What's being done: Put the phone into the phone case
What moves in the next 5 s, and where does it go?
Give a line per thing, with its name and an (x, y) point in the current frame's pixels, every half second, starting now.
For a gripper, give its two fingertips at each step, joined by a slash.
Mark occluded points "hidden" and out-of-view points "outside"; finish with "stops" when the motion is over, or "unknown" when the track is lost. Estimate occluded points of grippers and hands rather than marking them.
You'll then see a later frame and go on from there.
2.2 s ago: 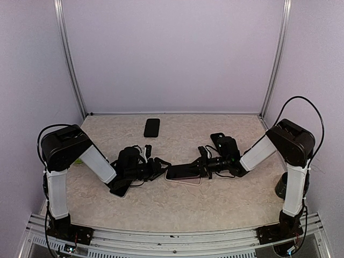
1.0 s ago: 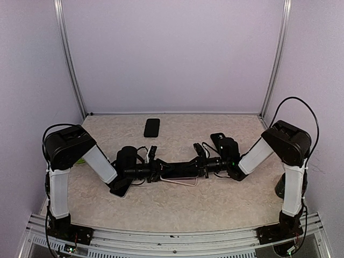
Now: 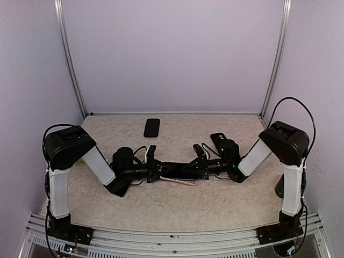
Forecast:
black phone: (179, 171) (179, 171) (177, 170) (175, 166) (174, 167) (174, 174) (174, 178) (173, 178) (172, 176) (171, 173) (169, 172)
pale pink phone case: (180, 177) (180, 177) (177, 174) (175, 167) (174, 167) (174, 174) (174, 178) (173, 178) (172, 176) (171, 173) (169, 172)
robot's left gripper: (172, 170)/(173, 169) (172, 170)/(173, 168) (170, 167)/(170, 166) (168, 162)/(168, 162) (165, 163)/(166, 162) (166, 167)/(166, 168) (165, 172)/(164, 173) (165, 171)/(164, 172) (164, 171)/(163, 172) (165, 168)/(165, 169) (165, 165)/(165, 166)
robot's right gripper: (182, 170)/(183, 172) (182, 170)/(183, 173) (185, 170)/(187, 173) (193, 165)/(196, 167) (199, 160)/(202, 160) (200, 165)/(201, 164) (197, 175)/(194, 173) (196, 180)/(193, 178) (193, 181)/(193, 181) (190, 177)/(190, 177) (190, 172)/(192, 169)

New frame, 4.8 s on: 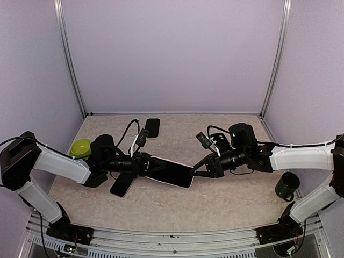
black phone: (170, 172) (167, 171) (165, 169) (164, 166) (163, 165) (162, 166) (161, 166) (164, 168) (169, 169) (173, 172) (175, 173)
pale pink phone case: (170, 172) (167, 171) (165, 169) (164, 166) (163, 165) (162, 166) (161, 166) (164, 168) (169, 169) (173, 172) (175, 173)
robot's left gripper: (165, 164)/(165, 165) (162, 164)/(163, 165) (159, 162)/(159, 163) (158, 158)/(158, 159) (156, 159)/(157, 159) (156, 157)/(156, 157) (155, 160)/(156, 160) (158, 160)/(159, 161) (165, 163)/(166, 163) (169, 165)/(171, 165) (173, 166)/(174, 166)
robot's right gripper: (190, 172)/(191, 172) (191, 171)/(193, 168) (187, 171)/(190, 169) (183, 171)/(186, 171) (182, 173)/(183, 173) (184, 171)/(184, 171) (188, 165)/(191, 162) (189, 171)/(197, 163) (187, 171)/(197, 157) (179, 181)/(189, 159) (173, 183)/(184, 160)

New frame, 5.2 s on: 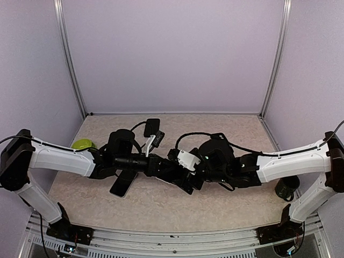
black phone: (176, 173) (176, 173) (177, 173) (178, 173) (179, 174) (180, 174) (187, 161) (184, 150) (180, 145) stops
pale pink phone case: (176, 174) (176, 174) (177, 173) (178, 174) (179, 175) (180, 174) (187, 161) (184, 151) (180, 146) stops
robot's left gripper: (173, 167)/(175, 167) (173, 168)/(175, 169) (176, 165)/(177, 165) (176, 166)/(177, 166) (171, 159)/(176, 160) (158, 151)/(164, 151) (144, 147)/(151, 146) (139, 148)/(146, 146) (135, 146)/(142, 144) stops
robot's right gripper: (172, 182)/(183, 159) (172, 186)/(182, 162) (170, 183)/(181, 159) (170, 182)/(179, 162) (172, 183)/(181, 164) (172, 182)/(182, 164) (179, 165)/(192, 152) (177, 146)/(192, 140) (170, 137)/(186, 136) (173, 138)/(188, 139) (173, 141)/(189, 143)

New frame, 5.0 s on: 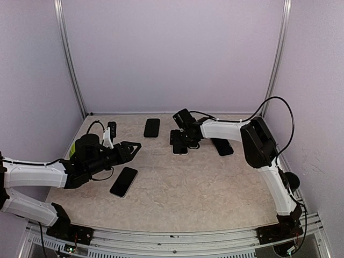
silver-edged black phone: (124, 182) (124, 182) (124, 182) (124, 182) (124, 182) (124, 182) (130, 184) (139, 189) (140, 190) (140, 190) (143, 190)
robot's left gripper: (133, 147)/(140, 145) (131, 148)/(139, 145) (127, 153)/(135, 150) (120, 159)/(130, 154) (116, 169)/(127, 164) (115, 178)/(128, 173) (123, 175)/(136, 174) (138, 180)/(151, 182) (121, 168)/(133, 162) (117, 192)/(129, 182) (123, 194)/(135, 184)
robot's right gripper: (173, 141)/(189, 143) (173, 141)/(189, 143) (179, 140)/(198, 141) (187, 144)/(207, 142) (197, 151)/(216, 148) (195, 154)/(214, 150) (195, 156)/(213, 151) (186, 161)/(200, 152) (180, 175)/(184, 157) (167, 173)/(164, 151) (163, 186)/(156, 164)

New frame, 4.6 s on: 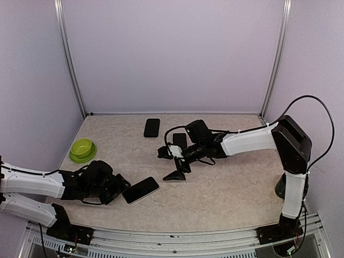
silver-edged black phone: (140, 190) (145, 189) (149, 188) (149, 188) (149, 188) (151, 188) (155, 185) (155, 182) stops
robot's left gripper: (117, 194)/(130, 184) (126, 192)/(138, 182) (129, 186)/(142, 176) (124, 182)/(138, 170) (120, 179)/(135, 167) (118, 181)/(132, 169) (120, 182)/(133, 172) (130, 180)/(141, 172) (143, 181)/(149, 176) (147, 181)/(150, 179) (150, 181)/(150, 181)
robot's right gripper: (164, 180)/(159, 158) (163, 187)/(156, 166) (165, 193)/(157, 174) (162, 193)/(155, 175) (160, 194)/(154, 179) (159, 193)/(154, 180) (164, 194)/(162, 178) (165, 189)/(163, 171) stops

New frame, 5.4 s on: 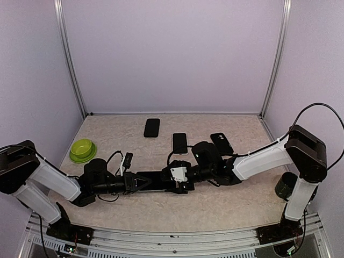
silver-edged black phone: (155, 181) (156, 173) (154, 173) (152, 168) (151, 170) (151, 171) (151, 173) stops
black phone case: (221, 144) (221, 144) hidden (221, 144) (221, 144) (221, 144) (221, 144) (221, 148) (217, 159) (208, 171) (206, 174)
robot's left gripper: (150, 182)/(151, 181) (151, 174)/(152, 173) (148, 173)/(149, 173) (147, 169)/(147, 169) (145, 171)/(146, 170) (145, 172)/(146, 171) (146, 174)/(147, 173) stops
robot's right gripper: (166, 190)/(163, 171) (169, 180)/(170, 157) (178, 154)/(189, 131) (206, 120)/(225, 114) (223, 124)/(235, 125) (226, 136)/(233, 137) (225, 139)/(229, 139) (227, 143)/(227, 143) (229, 154)/(230, 155) (217, 168)/(217, 168) (214, 168)/(217, 170)

